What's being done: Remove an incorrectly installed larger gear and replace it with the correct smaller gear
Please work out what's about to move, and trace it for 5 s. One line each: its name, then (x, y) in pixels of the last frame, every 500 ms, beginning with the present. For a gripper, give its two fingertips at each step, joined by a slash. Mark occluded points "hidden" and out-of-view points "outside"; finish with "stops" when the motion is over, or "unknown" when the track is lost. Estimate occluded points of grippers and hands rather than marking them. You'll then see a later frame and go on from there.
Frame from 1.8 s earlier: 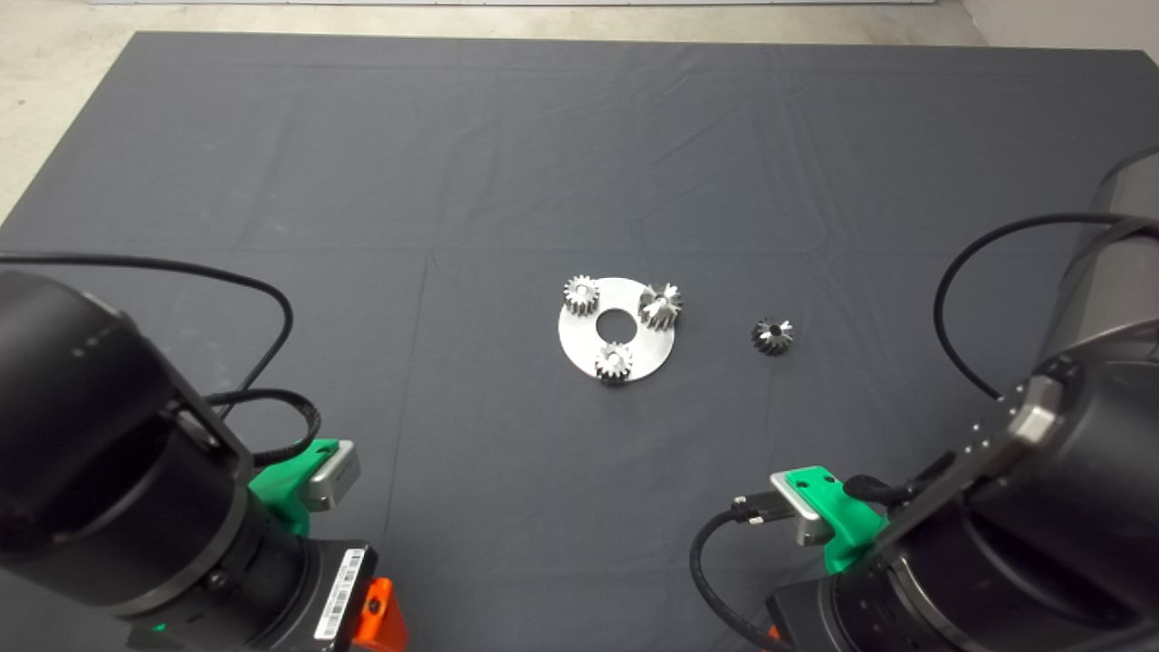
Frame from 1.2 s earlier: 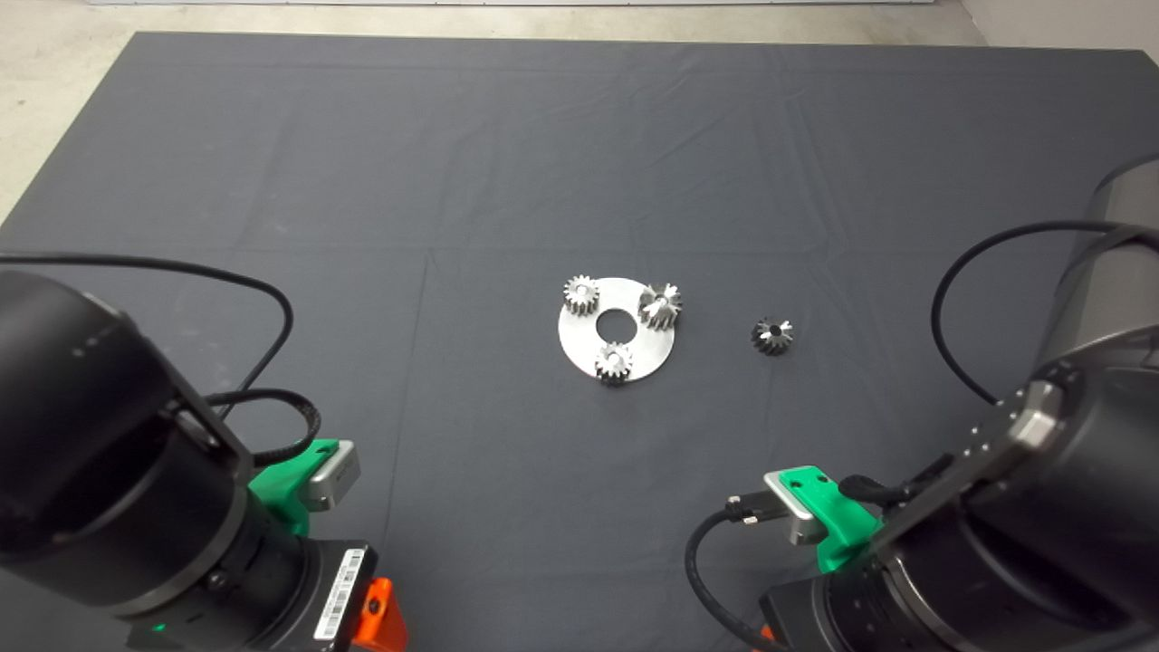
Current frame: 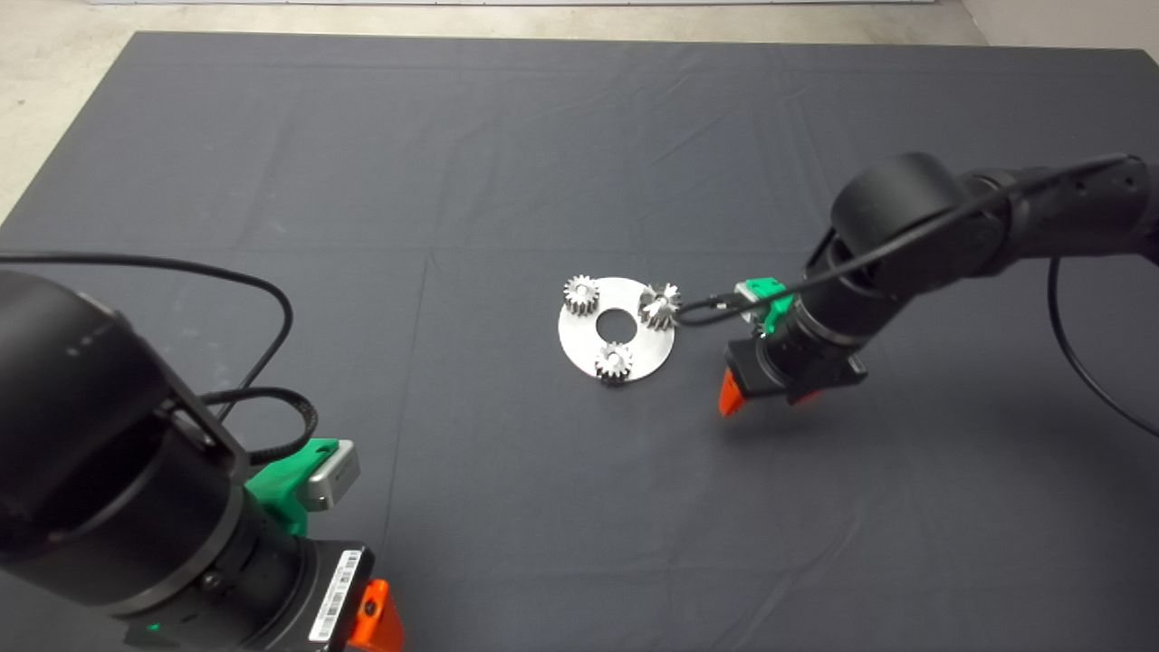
robot's right gripper: (735, 422)/(793, 414) (706, 367)/(761, 356) (686, 361)/(739, 344) (683, 354)/(730, 338) (679, 355)/(729, 337) (674, 349)/(737, 330) (679, 325)/(748, 311) (670, 337)/(739, 325) (646, 332)/(724, 320) (646, 348)/(720, 336) (647, 344)/(720, 333)

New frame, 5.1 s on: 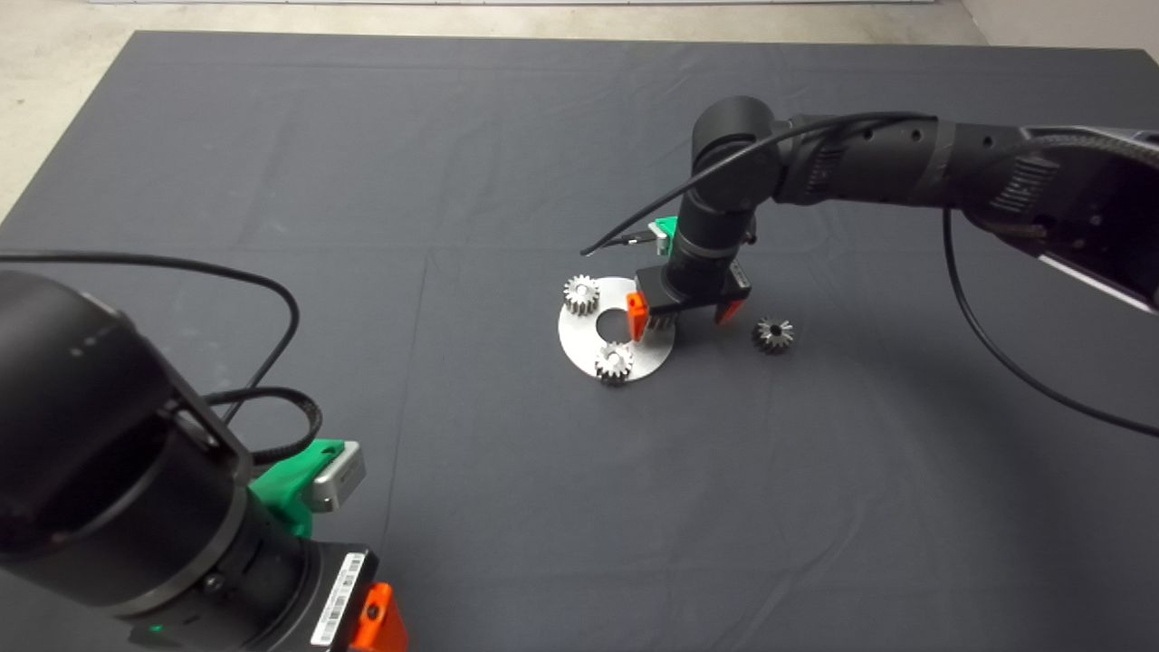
robot's right gripper: (643, 341)/(715, 329) (633, 335)/(705, 321) (631, 321)/(703, 307) (632, 311)/(703, 296) (633, 309)/(704, 293) (633, 311)/(704, 295) (636, 318)/(706, 302) (636, 320)/(705, 304) (638, 319)/(701, 305) (642, 318)/(697, 306) (645, 317)/(691, 307)

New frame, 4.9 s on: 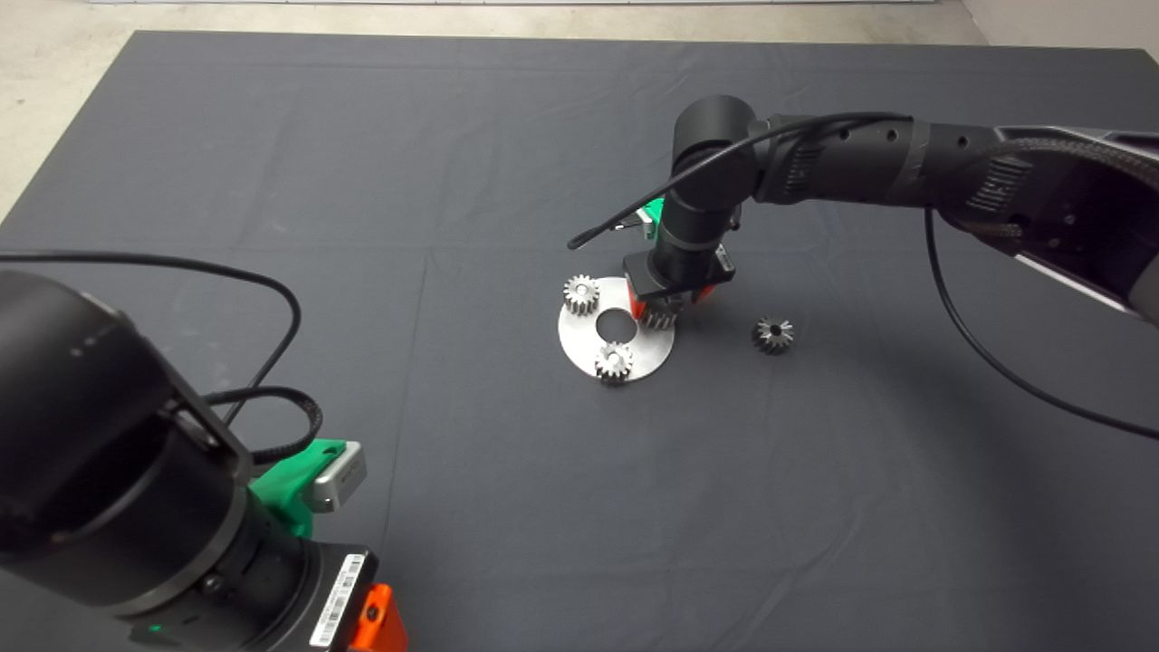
larger silver bevel gear: (659, 306) (661, 306) (663, 306) (663, 306) (663, 306) (663, 306) (663, 297) (664, 263) (704, 270) (762, 297) (771, 325)
robot's right gripper: (644, 317)/(693, 306) (645, 317)/(688, 308) (646, 317)/(682, 309) (646, 317)/(681, 309) (647, 317)/(681, 309) (647, 317)/(681, 309) (646, 317)/(680, 310) (648, 272)/(684, 263) (653, 253)/(690, 244) (741, 279)/(778, 273) (757, 378)/(793, 371)

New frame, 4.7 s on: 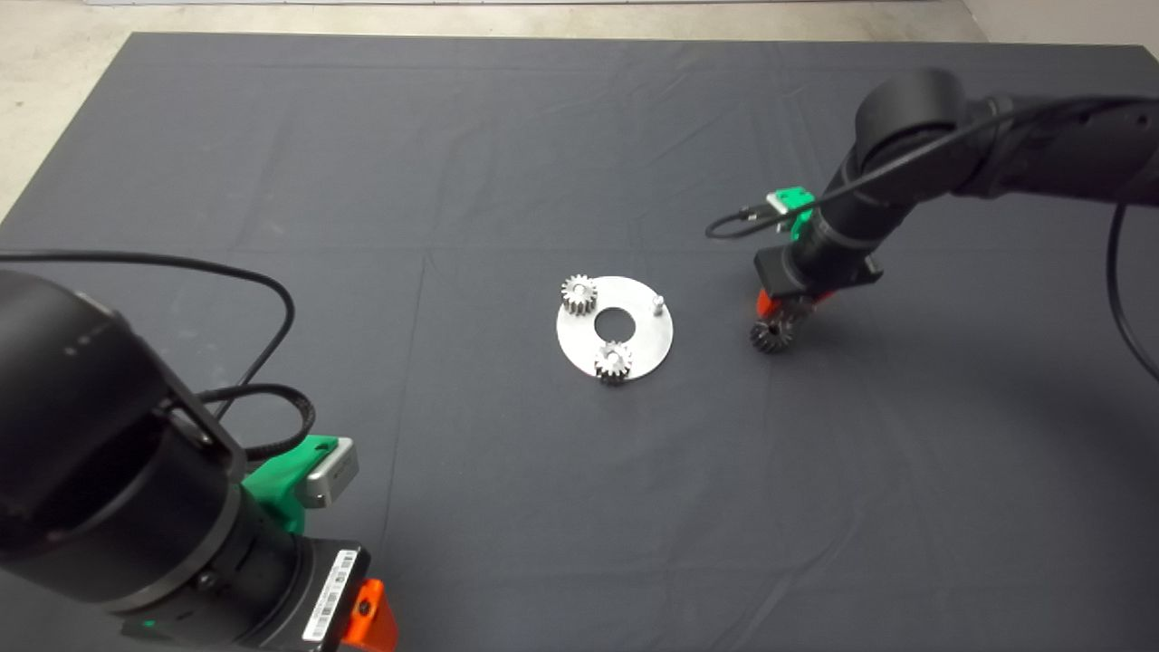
larger silver bevel gear: (790, 310) (754, 338) (718, 367) (694, 382) (685, 382) stops
robot's right gripper: (769, 319)/(806, 313) (757, 394)/(793, 387) (702, 396)/(737, 387) (675, 398)/(712, 388) (666, 398)/(711, 386) (659, 396)/(717, 382) (658, 374)/(717, 360) (673, 366)/(734, 356) (712, 367)/(773, 363) (729, 366)/(790, 362) (760, 361)/(822, 358)

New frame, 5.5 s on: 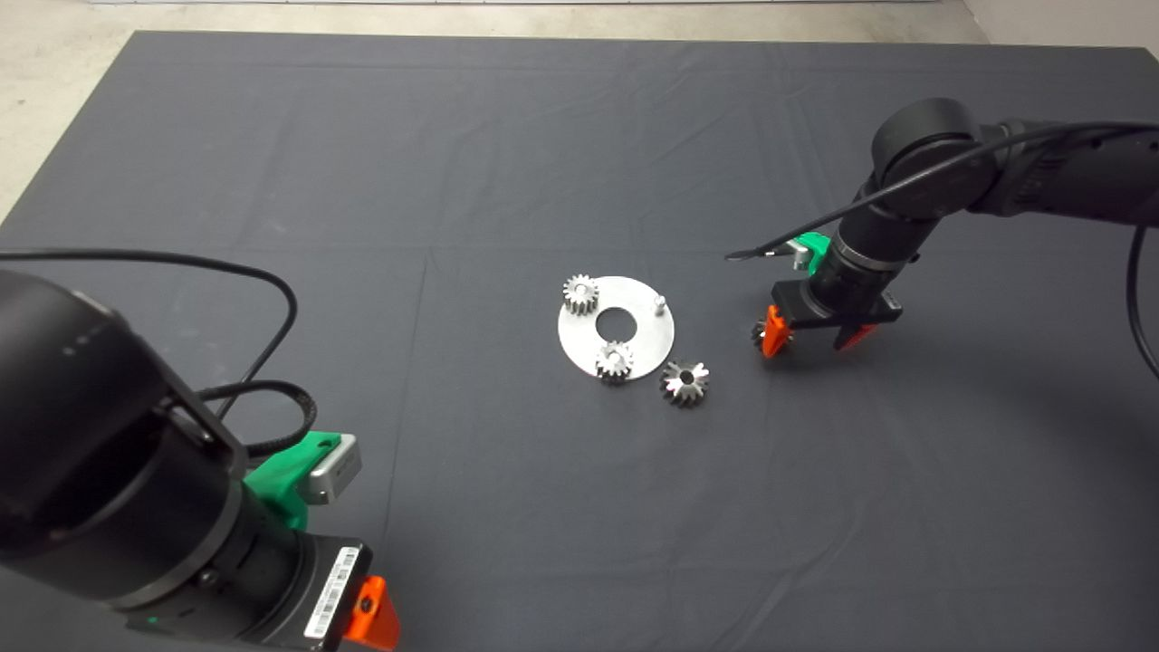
robot's right gripper: (777, 357)/(838, 354) (769, 367)/(828, 356) (765, 358)/(824, 345) (755, 341)/(814, 330) (755, 336)/(813, 326) (755, 343)/(813, 332) (758, 338)/(815, 329) (758, 336)/(815, 327) (748, 339)/(804, 328) stops

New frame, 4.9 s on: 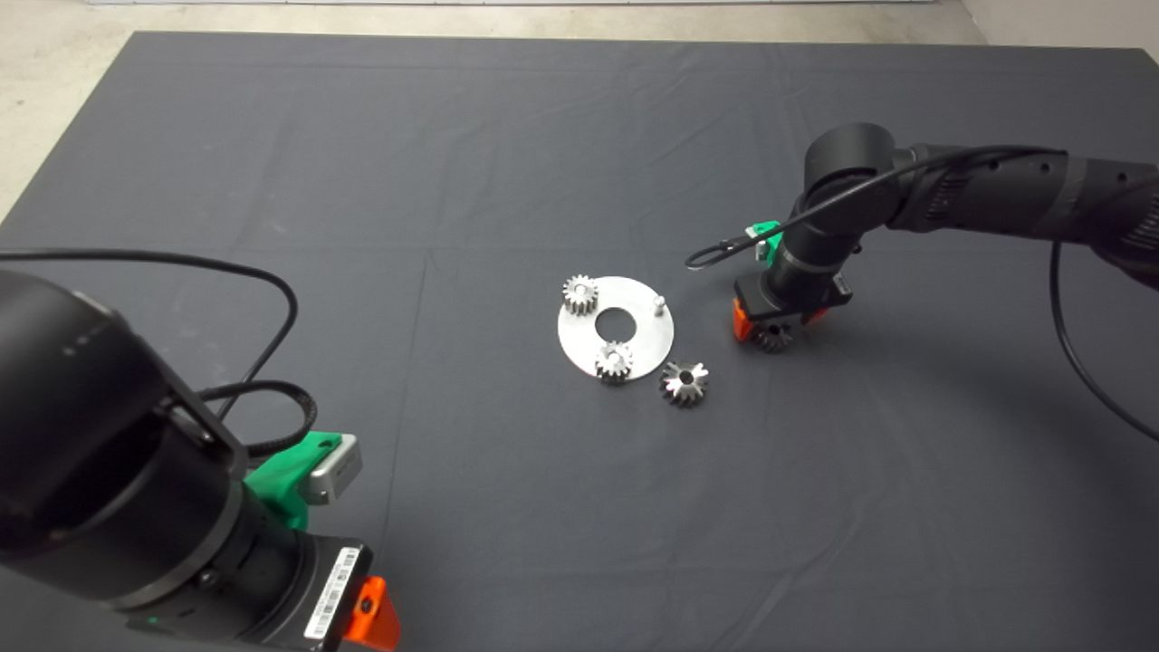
robot's right gripper: (745, 336)/(801, 327) (745, 330)/(793, 325) (747, 311)/(792, 306) (742, 327)/(788, 324) (742, 340)/(788, 338) (762, 336)/(809, 336) (769, 335)/(815, 336) (744, 339)/(790, 337) stops

